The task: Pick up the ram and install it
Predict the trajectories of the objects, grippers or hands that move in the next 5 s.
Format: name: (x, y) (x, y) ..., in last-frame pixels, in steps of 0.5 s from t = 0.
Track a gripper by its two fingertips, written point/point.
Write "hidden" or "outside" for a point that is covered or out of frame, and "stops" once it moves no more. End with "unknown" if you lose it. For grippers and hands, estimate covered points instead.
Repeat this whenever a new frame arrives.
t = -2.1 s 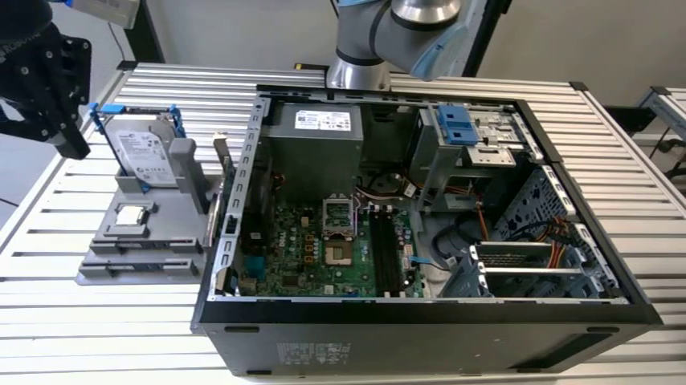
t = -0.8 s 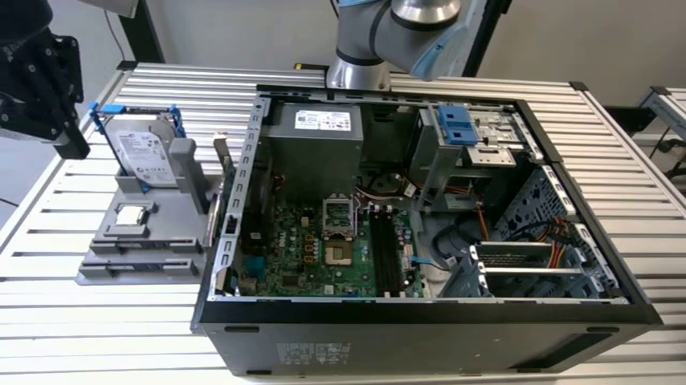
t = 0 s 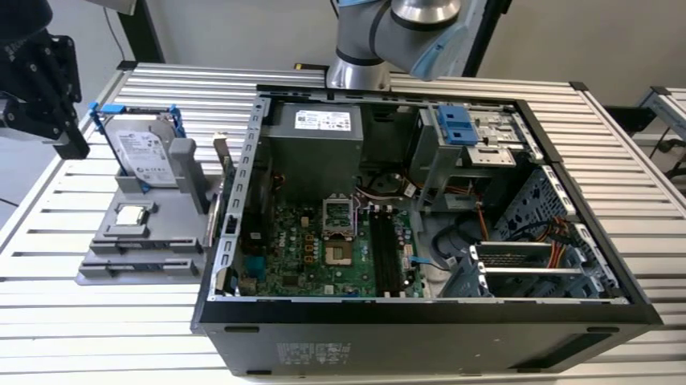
gripper: (77, 155)/(77, 155) (85, 118)/(55, 178) (85, 118)/(55, 178) (85, 118)/(55, 179) (92, 125)/(56, 185) (96, 131)/(61, 191) (100, 129)/(67, 190) (104, 136)/(72, 197) (108, 142)/(77, 203) (112, 148)/(83, 208) (115, 154)/(87, 214)

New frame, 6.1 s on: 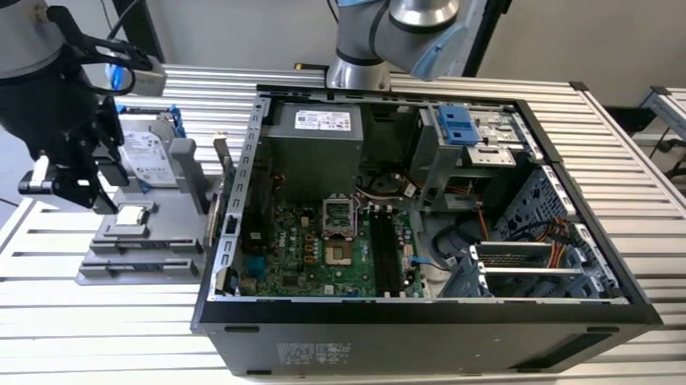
gripper: (122, 165)/(95, 224) (124, 170)/(99, 229) (127, 176)/(102, 235) (129, 182)/(105, 241) (133, 191)/(110, 250) (135, 196)/(113, 255) (137, 200)/(114, 258) (137, 204)/(114, 262) (139, 208)/(116, 266) (141, 213)/(119, 269) (143, 217)/(121, 273)

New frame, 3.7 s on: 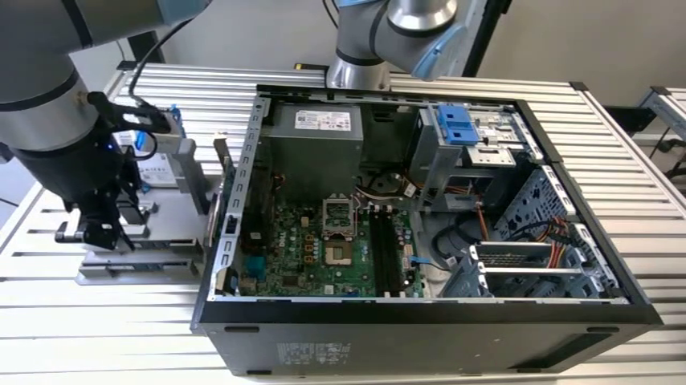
gripper: (138, 206)/(115, 263) (140, 210)/(117, 267) (142, 214)/(120, 271) (143, 218)/(121, 274) (144, 222)/(122, 278) (144, 227)/(123, 284) (145, 232)/(124, 289) stops

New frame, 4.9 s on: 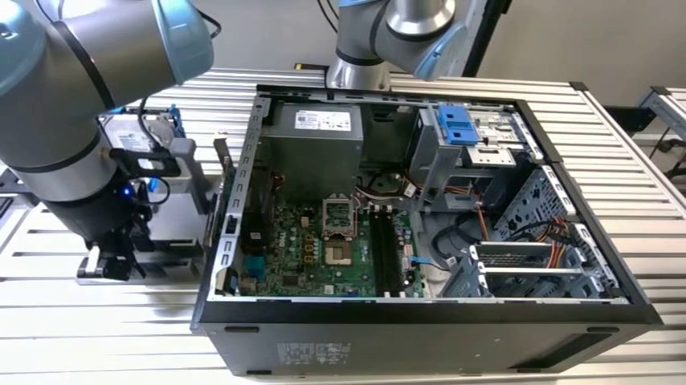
gripper: (148, 234)/(127, 291) (148, 235)/(128, 292) (148, 236)/(128, 293) (148, 237)/(128, 294) (148, 237)/(128, 294) (141, 269)/(141, 269) stops

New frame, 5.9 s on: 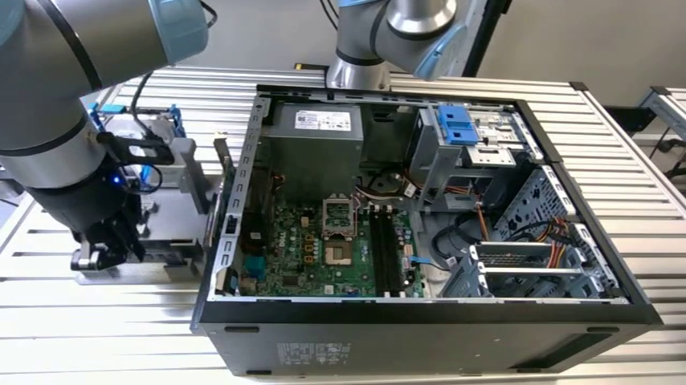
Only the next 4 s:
RAM stick: (131, 258) (128, 255) (126, 251) (123, 247) (120, 242) (117, 237) (115, 233) (112, 229) (110, 224)
gripper: (134, 259)/(134, 259) (132, 256)/(132, 256) (129, 252)/(129, 252) (127, 248)/(127, 248) (123, 244)/(123, 244) (120, 239)/(120, 239) (117, 235)/(117, 235) (114, 230)/(114, 230) (111, 226)/(111, 226)

